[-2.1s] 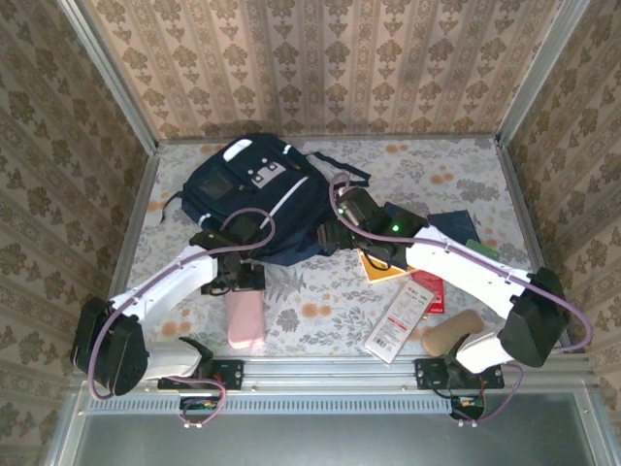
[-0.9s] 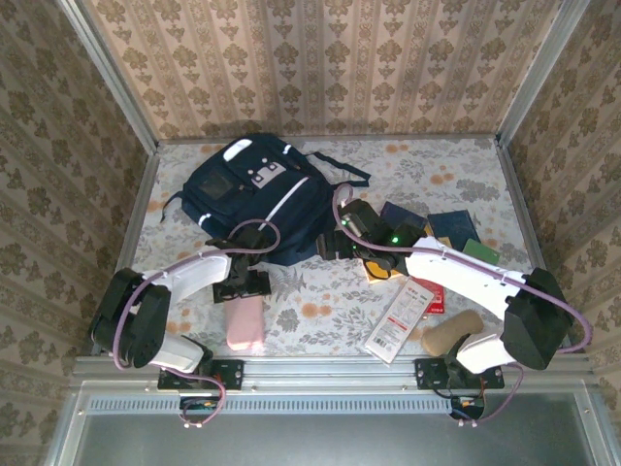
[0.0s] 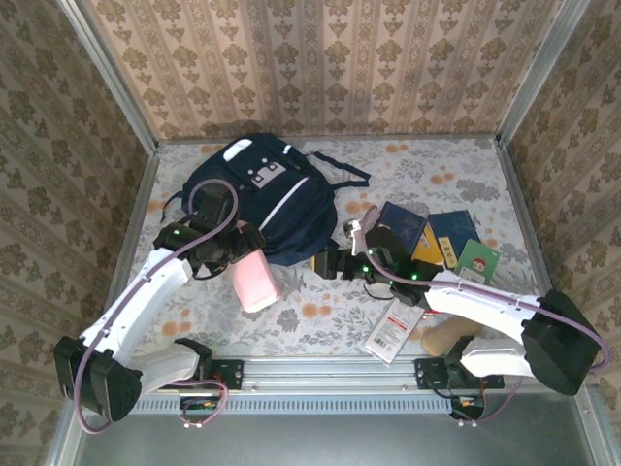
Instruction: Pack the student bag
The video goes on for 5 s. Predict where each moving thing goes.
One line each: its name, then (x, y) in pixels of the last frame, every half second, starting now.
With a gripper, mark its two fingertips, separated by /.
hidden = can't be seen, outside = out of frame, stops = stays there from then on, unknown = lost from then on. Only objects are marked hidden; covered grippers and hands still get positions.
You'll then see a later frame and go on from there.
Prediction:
navy blue backpack: (260, 199) (260, 199) (260, 199) (260, 199) (262, 199) (262, 199) (265, 202) (270, 205) (277, 210) (284, 214) (280, 216)
pink pencil case: (250, 271) (254, 264) (256, 254) (328, 217) (362, 216) (367, 220) (366, 225) hidden hidden hidden hidden
left gripper: (231, 263)/(260, 246) (233, 266)/(260, 237) (233, 259)/(260, 228) (287, 201)/(289, 189) (296, 192)/(300, 178) (300, 200)/(304, 189) (297, 201)/(300, 192) (295, 194)/(296, 187) (292, 183)/(294, 176) (290, 172)/(291, 165) (283, 171)/(284, 164)
right gripper: (312, 269)/(312, 258) (273, 275)/(289, 258) (272, 271)/(276, 264) (337, 245)/(340, 236) (368, 249)/(372, 239) (372, 251)/(376, 242) (371, 255)/(375, 245) (352, 252)/(355, 242) (321, 245)/(323, 235) (291, 239)/(291, 227) (293, 239)/(293, 227)

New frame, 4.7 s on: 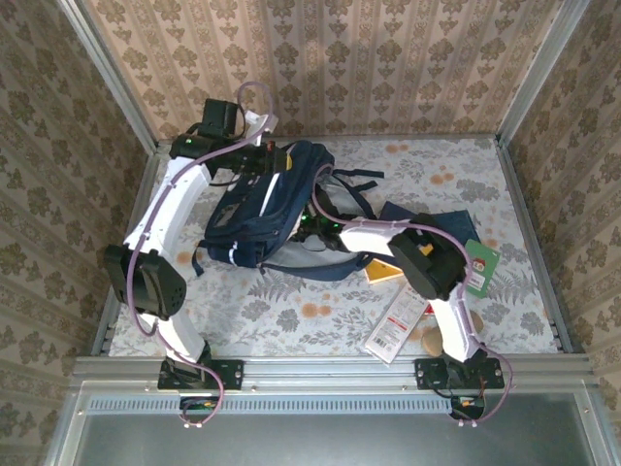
navy blue backpack: (286, 216) (277, 217) (267, 218) (262, 221) (264, 223) (265, 224) (267, 228) (269, 230) (269, 230) (269, 227) (273, 222)
flat white package with barcode: (399, 321) (399, 321) (399, 321) (399, 321) (397, 322) (372, 304) (362, 287) (358, 275) (358, 270) (367, 263) (367, 244)
flat red package: (428, 285) (428, 285) (428, 285) (428, 285) (427, 285) (418, 283) (415, 281) (414, 279) (409, 277) stops
navy book with yellow label: (394, 236) (394, 236) (394, 236) (394, 236) (394, 236) (392, 230) (390, 225) (389, 219) (388, 213) stops
yellow notebook: (400, 252) (400, 252) (400, 252) (400, 252) (400, 252) (397, 245) (395, 239) (393, 234) (392, 228) stops
left gripper: (289, 167)/(290, 160) (279, 173)/(280, 167) (270, 180)/(270, 174) (269, 189)/(269, 183) (274, 192)/(274, 186) (277, 194)/(277, 188) (282, 199)/(282, 193) (286, 203)/(286, 197) (286, 203)/(286, 197) (285, 194)/(285, 188) (286, 183)/(286, 178)
right gripper: (278, 236)/(278, 224) (303, 240)/(303, 228) (328, 245)/(328, 232) (362, 289)/(363, 273) (369, 317)/(374, 298) (362, 295)/(365, 284) (364, 286)/(368, 274) (367, 278)/(374, 265) (370, 272)/(377, 260) (378, 265)/(383, 255) (377, 245)/(381, 238)

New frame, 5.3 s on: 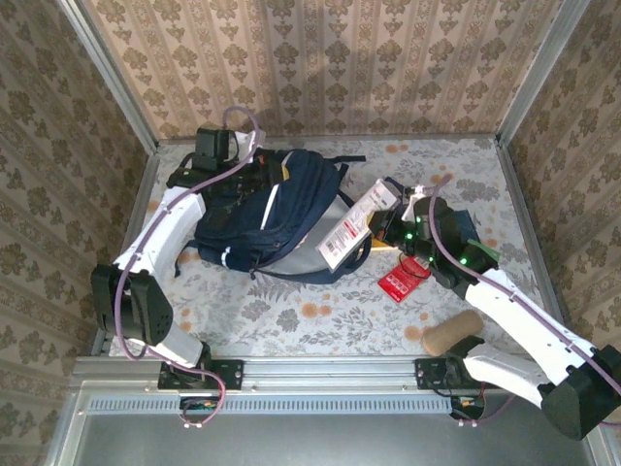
navy blue backpack: (278, 217) (290, 210) (290, 210) (290, 211) (284, 212) (260, 213) (258, 224) stops
flat white package with barcode: (357, 224) (351, 212) hidden hidden hidden hidden hidden hidden hidden hidden hidden
tan glasses case: (452, 333) (452, 333) (452, 333) (452, 333) (452, 333) (452, 333) (452, 333) (452, 334) (451, 335) (451, 336) (421, 304)
left gripper: (288, 178)/(288, 172) (289, 165)/(289, 160) (291, 165)/(291, 161) (293, 165)/(293, 161) (288, 168)/(288, 164) (266, 174)/(266, 170) (276, 191)/(276, 187) stops
right gripper: (368, 222)/(372, 216) (362, 209)/(366, 202) (337, 213)/(340, 205) (311, 217)/(315, 208) (300, 226)/(305, 209) (316, 220)/(323, 205) (374, 241)/(384, 228) (397, 266)/(418, 273) (419, 291)/(451, 317) (428, 303)/(464, 335) (397, 259)/(416, 275)

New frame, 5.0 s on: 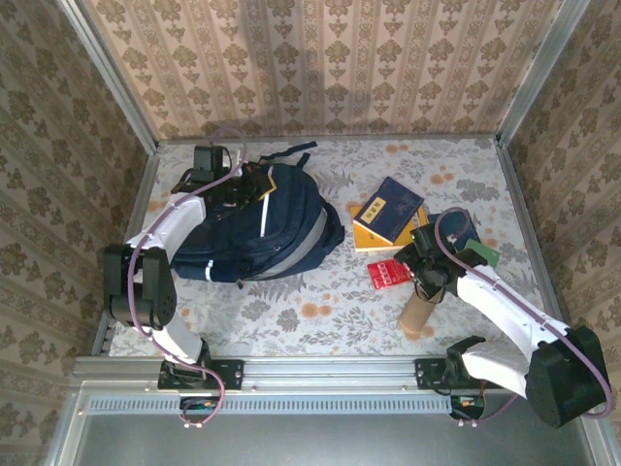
navy blue backpack: (258, 224) (258, 224) (258, 224) (258, 224) (259, 224) (264, 220) (278, 213) (282, 210) (270, 203) (265, 201) (272, 208)
tan glasses case: (421, 304) (421, 305) (418, 305) (415, 301) (408, 288) (374, 253) (345, 234) hidden hidden hidden hidden
left gripper: (276, 189)/(276, 185) (276, 189)/(276, 185) (276, 189)/(276, 185) (276, 189)/(276, 185) (276, 188)/(276, 184) (278, 179)/(278, 175) (279, 168)/(279, 164) (280, 163)/(280, 159) (270, 158)/(270, 154) stops
right gripper: (397, 259)/(416, 275) (402, 274)/(441, 304) (400, 283)/(434, 314) (406, 289)/(428, 313) (399, 274)/(420, 293) (363, 243)/(380, 250) (330, 219)/(344, 223) (306, 199)/(317, 200) (270, 186)/(280, 184) (260, 193)/(272, 181) (272, 207)/(282, 189)

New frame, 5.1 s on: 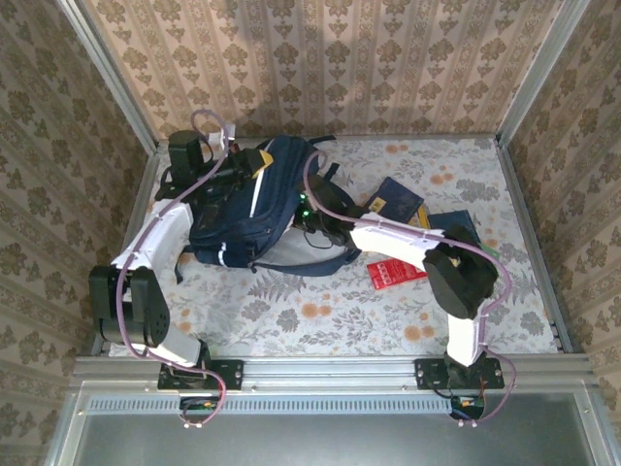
navy blue backpack: (273, 209) (283, 218) (284, 221) (285, 223) stops
flat red package: (398, 271) (398, 271) (398, 271) (398, 271) (399, 271) (398, 265) (397, 258) (402, 253) (392, 258) (381, 265) (383, 273)
left gripper: (272, 161)/(272, 157) (294, 176)/(294, 172) (295, 180)/(295, 176) (293, 184)/(293, 180) stops
right gripper: (274, 209)/(283, 190) (324, 218)/(336, 194) (355, 239)/(362, 217) (385, 262)/(385, 242) (415, 284)/(409, 266) (416, 281)/(409, 263) (415, 275)/(408, 258) (418, 264)/(414, 252) (406, 256)/(406, 248) (388, 250)/(392, 246) (381, 250)/(394, 252)

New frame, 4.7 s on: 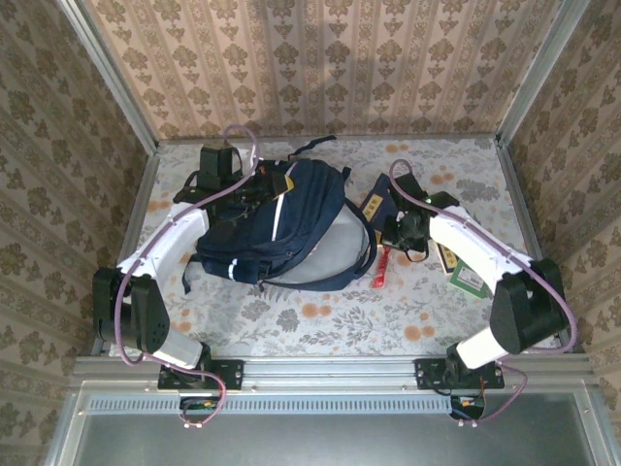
flat red package: (382, 264) (384, 282) (384, 281) (384, 281) (381, 280) (377, 272) (375, 259) (373, 246) (373, 243) (373, 246) (373, 250)
left gripper: (292, 187)/(292, 183) (292, 187)/(292, 183) (309, 201)/(309, 190) (347, 238)/(349, 225) (370, 267)/(375, 254) (372, 263)/(376, 252) (372, 250)/(375, 241) (372, 236)/(374, 229) (361, 225)/(362, 218) (342, 217)/(343, 208) (323, 208)/(324, 197)
right gripper: (382, 246)/(389, 245) (380, 254)/(399, 259) (396, 266)/(393, 260) (406, 276)/(391, 260) (403, 277)/(386, 259) (398, 269)/(382, 251) (396, 257)/(383, 240) (394, 245)/(385, 229) (390, 240)/(385, 227) (386, 241)/(384, 230) (382, 241)/(383, 234)

